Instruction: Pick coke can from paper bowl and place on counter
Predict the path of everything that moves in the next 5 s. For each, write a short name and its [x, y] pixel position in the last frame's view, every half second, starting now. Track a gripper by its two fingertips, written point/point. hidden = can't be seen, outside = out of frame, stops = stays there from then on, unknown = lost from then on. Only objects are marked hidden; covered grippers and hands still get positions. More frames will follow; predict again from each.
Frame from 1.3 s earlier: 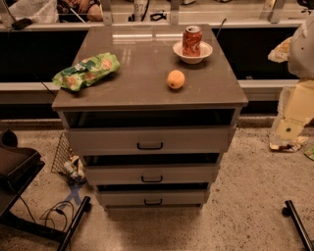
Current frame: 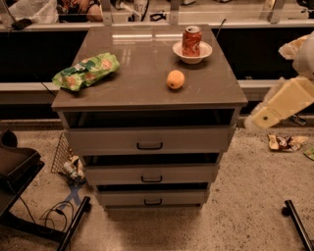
robot gripper with yellow fingers: [249, 127]/[247, 121] [225, 107]/[225, 100] [214, 86]/[216, 79] [211, 71]/[214, 65] [203, 63]/[207, 55] [181, 47]/[189, 39] [165, 38]/[174, 31] [162, 36]/[176, 29] [167, 34]/[184, 26] [172, 36]/[189, 27] [174, 38]/[192, 29]

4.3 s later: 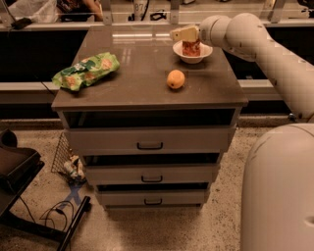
red coke can: [192, 42] [192, 42] [192, 42] [191, 42] [186, 35] [178, 25] [169, 20] [161, 19] [159, 21] [158, 25] [156, 29]
robot gripper with yellow fingers: [171, 35]/[188, 26] [173, 37]/[191, 29] [180, 37]/[192, 32] [178, 37]/[191, 32] [173, 29]/[185, 24] [166, 18]/[178, 12] [156, 12]/[168, 7] [148, 11]/[160, 5] [146, 14]/[159, 8] [144, 18]/[157, 12] [142, 23]/[155, 17]

